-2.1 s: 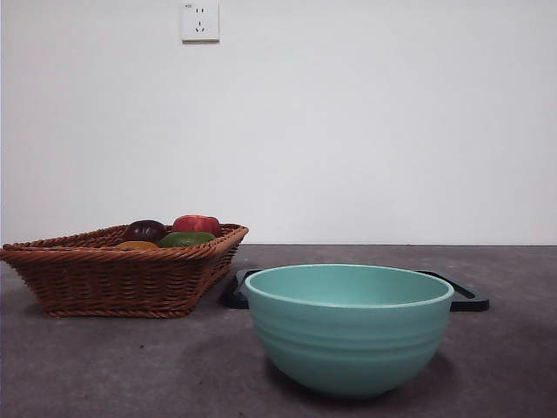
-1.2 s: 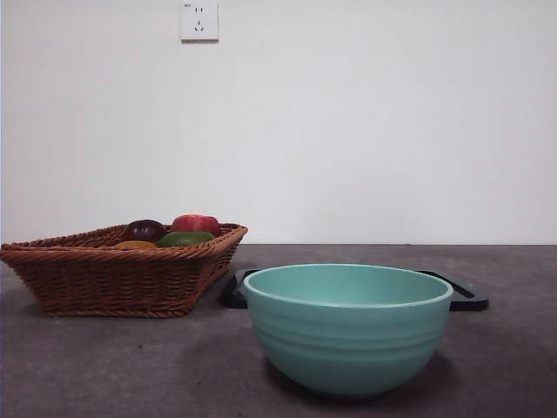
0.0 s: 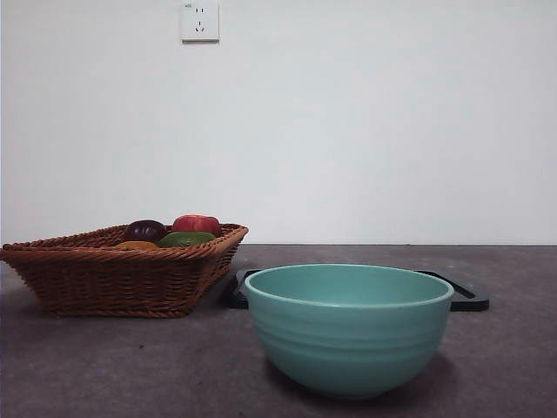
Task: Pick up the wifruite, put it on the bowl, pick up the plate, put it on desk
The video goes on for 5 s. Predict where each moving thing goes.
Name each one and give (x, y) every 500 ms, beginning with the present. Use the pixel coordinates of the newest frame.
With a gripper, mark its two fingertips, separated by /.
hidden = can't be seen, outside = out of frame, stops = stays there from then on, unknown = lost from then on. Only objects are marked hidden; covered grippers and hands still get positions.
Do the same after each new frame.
brown kiwi fruit: (135, 259) (135, 259) (135, 259) (135, 259) (135, 259) (135, 259) (135, 259) (135, 259) (129, 259) (124, 211) (146, 84)
left gripper: outside outside outside outside outside (35, 105)/(124, 64) (76, 203)/(162, 185) (91, 261)/(175, 252) (98, 271)/(154, 265) (98, 220)/(155, 218) (109, 96)/(183, 88)

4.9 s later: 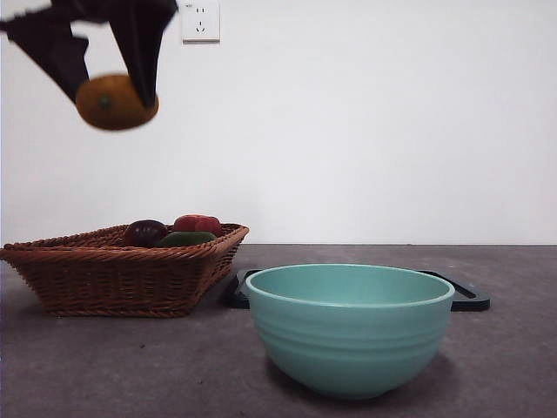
brown kiwi fruit: (117, 102) (221, 44) (344, 206) (350, 311) (351, 327) stops
left gripper: (80, 108)/(150, 108) (181, 69)/(266, 44) (300, 227)/(395, 212) (304, 327)/(401, 323) (301, 334)/(405, 334) (290, 182)/(426, 166) outside outside outside outside outside

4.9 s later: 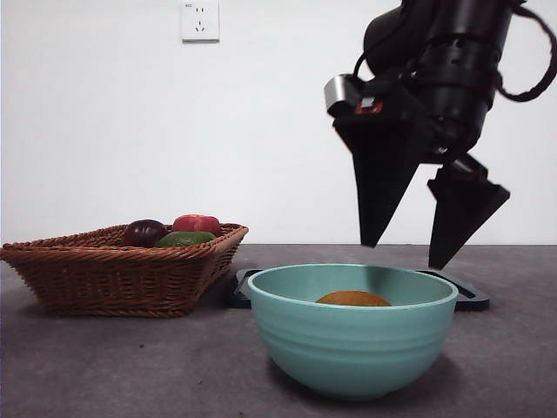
brown kiwi fruit: (352, 328) (352, 327) (332, 265) (320, 226) hidden hidden hidden hidden hidden hidden hidden
teal bowl: (352, 330) (352, 329) (328, 267) (320, 243) (329, 264) stops
left gripper: outside outside outside outside outside outside outside outside outside (228, 93)/(319, 69) (292, 189)/(367, 183)
right gripper: (367, 246)/(435, 268) (370, 290)/(398, 291) (357, 236)/(373, 236) (353, 219)/(360, 219) (356, 244)/(373, 245) (382, 126)/(431, 141) outside outside outside outside outside

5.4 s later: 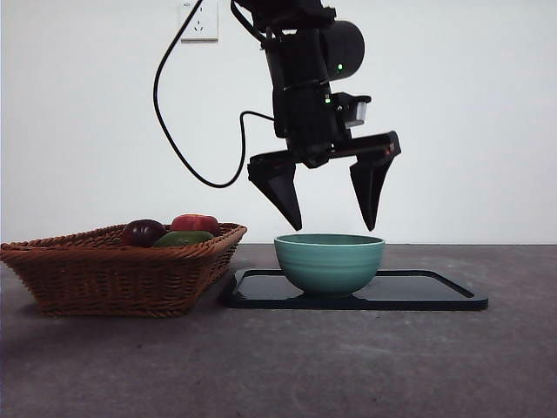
brown kiwi fruit: hidden hidden hidden (316, 200) (229, 77) (56, 65) (104, 181) (124, 244) (122, 250) (123, 257) (127, 258)
left gripper: (298, 231)/(371, 231) (301, 257)/(370, 258) (304, 235)/(359, 236) (297, 195)/(341, 195) (207, 74)/(256, 69) (27, 61)/(92, 59) (79, 175)/(134, 173) (102, 242)/(152, 241) (99, 249)/(151, 248) (92, 248)/(159, 242) (93, 186)/(173, 164)

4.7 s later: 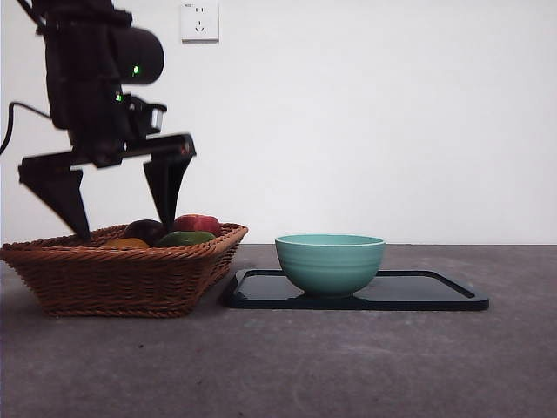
teal bowl: (330, 265) (330, 265) (330, 265) (330, 265) (330, 265) (330, 265) (330, 265) (345, 234) (384, 154) (355, 212) (328, 311)
left gripper: (87, 241)/(169, 232) (97, 138)/(176, 107) outside outside outside outside outside outside outside outside outside
right gripper: outside outside outside outside outside (399, 122)/(480, 163) (357, 210)/(417, 231) (373, 224)/(407, 236) (423, 142)/(441, 146) (408, 196)/(421, 195) (387, 291)/(402, 288)

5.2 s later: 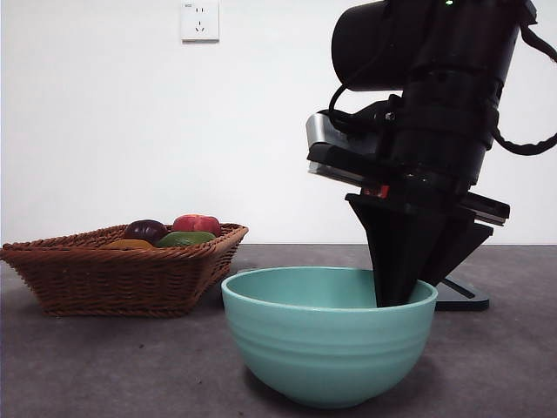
right gripper: (388, 313)/(404, 309) (385, 197)/(479, 229) (454, 9)/(544, 83) outside outside outside outside outside outside outside outside

